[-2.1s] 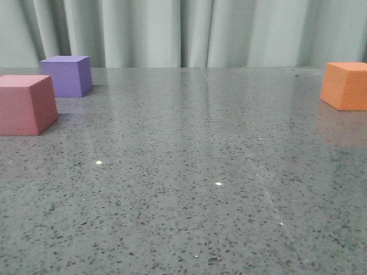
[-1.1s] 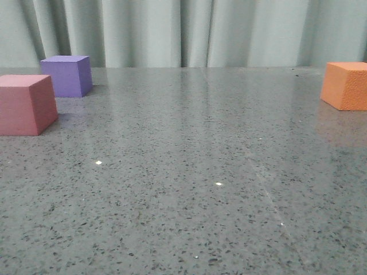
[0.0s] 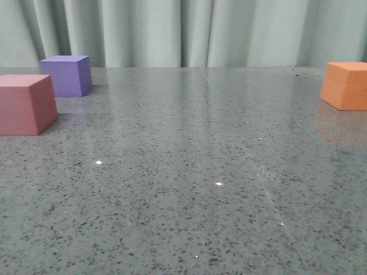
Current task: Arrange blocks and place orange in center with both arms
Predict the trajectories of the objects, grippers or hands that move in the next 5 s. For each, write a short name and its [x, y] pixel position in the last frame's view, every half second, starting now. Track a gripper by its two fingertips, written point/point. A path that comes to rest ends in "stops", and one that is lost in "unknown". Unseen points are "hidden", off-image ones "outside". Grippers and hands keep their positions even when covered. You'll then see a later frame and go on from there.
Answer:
orange foam block: [351, 86] [351, 86] [351, 86] [351, 86] [351, 86] [351, 86] [351, 86] [350, 86] [349, 85] [300, 75] [252, 64]
right gripper: outside outside outside outside outside [339, 41]/[366, 41] [337, 62]/[366, 63] [329, 83]/[366, 83] [330, 85]/[366, 85] [280, 73]/[322, 71] [229, 61]/[276, 57]

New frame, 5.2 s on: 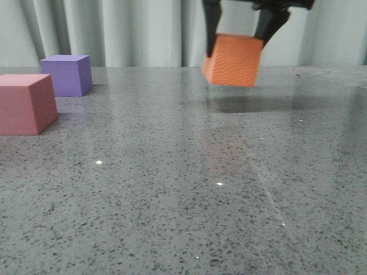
orange foam block: [233, 60] [207, 78] [196, 86] [193, 88] [191, 90] stops
left gripper: outside outside outside outside outside outside outside outside outside [191, 32]/[159, 27] [198, 60]/[168, 53]
right gripper: [209, 56]/[258, 52] [185, 74]/[231, 73] [176, 67]/[224, 71] [177, 45]/[231, 53] [179, 23]/[237, 36] outside outside outside outside outside outside

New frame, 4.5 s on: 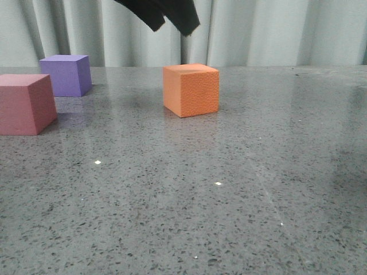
orange foam block: [191, 90] [191, 90] [191, 90] [190, 89] [188, 87] hidden [28, 0] [30, 32] [37, 58] [44, 66] [47, 74]
left gripper: [191, 32]/[159, 27] [198, 60]/[168, 53] [203, 84]/[174, 73] [200, 93]/[174, 80] [197, 91]/[173, 77] outside outside [53, 43]/[9, 38] [60, 61]/[14, 57] [66, 68]/[19, 66] [69, 77]/[23, 74]

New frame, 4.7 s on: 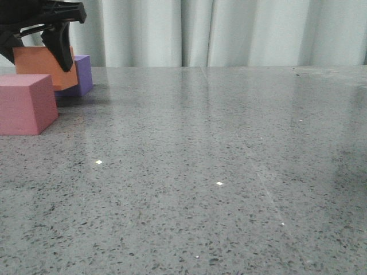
orange foam block: [46, 69] [47, 77] [49, 85] stops
left gripper: [68, 70]/[22, 68] [70, 81]/[24, 78] [73, 91]/[26, 88] outside outside outside outside outside outside outside outside

